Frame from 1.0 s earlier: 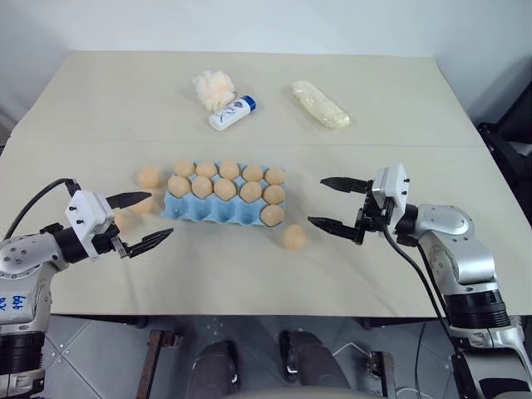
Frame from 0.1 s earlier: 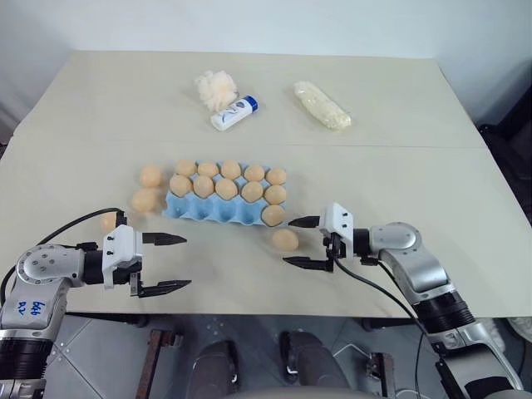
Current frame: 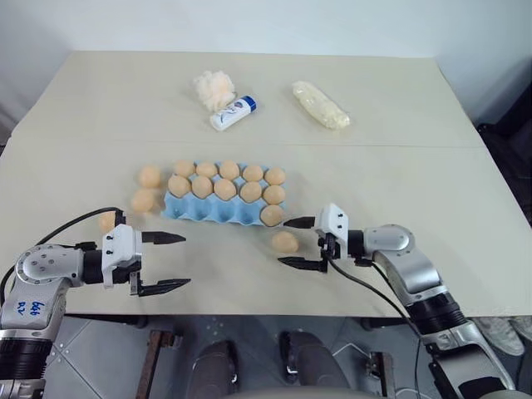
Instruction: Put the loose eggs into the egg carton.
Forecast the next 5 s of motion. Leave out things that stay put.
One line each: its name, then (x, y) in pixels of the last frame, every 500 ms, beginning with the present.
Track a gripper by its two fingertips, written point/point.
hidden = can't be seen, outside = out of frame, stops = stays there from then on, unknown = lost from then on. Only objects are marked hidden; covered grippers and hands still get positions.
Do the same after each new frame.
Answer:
brown egg: (284, 242) (293, 251) (261, 203) (241, 212) (240, 212) (242, 212) (243, 212) (249, 210) stops
brown egg: (111, 222) (113, 221) (107, 225) (106, 225) (106, 225) (112, 223) (122, 220) (205, 203) (222, 206) stops
left gripper: (186, 239)/(191, 279) (179, 239)/(186, 278) (167, 233)/(181, 270) (149, 234)/(170, 264) (80, 228)/(119, 242) (75, 214)/(113, 222) (116, 215)/(141, 221) (200, 198)/(223, 210) (214, 189)/(234, 216) (158, 188)/(186, 210) (111, 189)/(148, 200)
right gripper: (283, 224)/(277, 259) (278, 240)/(275, 263) (249, 188)/(241, 215) (248, 179)/(236, 216) (281, 190)/(275, 232) (277, 198)/(273, 242) (276, 199)/(271, 244) (274, 203)/(268, 245) (275, 201)/(266, 244) stops

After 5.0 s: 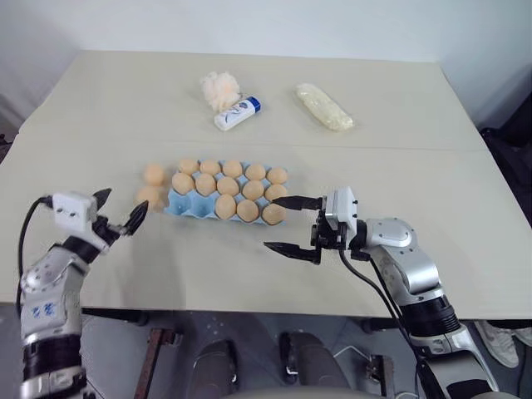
brown egg: (148, 198) (145, 199) (136, 205) (173, 204) (201, 202) stops
brown egg: (155, 174) (152, 175) (150, 175) (156, 174) (153, 175) (153, 175) (158, 174) (155, 175) (154, 173) (143, 170) (173, 188)
left gripper: (111, 189)/(148, 200) (140, 190)/(165, 200) (125, 206)/(150, 211) (166, 198)/(187, 213) (177, 192)/(198, 211) (77, 201)/(117, 212) (93, 180)/(132, 189) (131, 147)/(165, 155) (147, 166)/(175, 171) (138, 159)/(162, 165) (173, 175)/(193, 189)

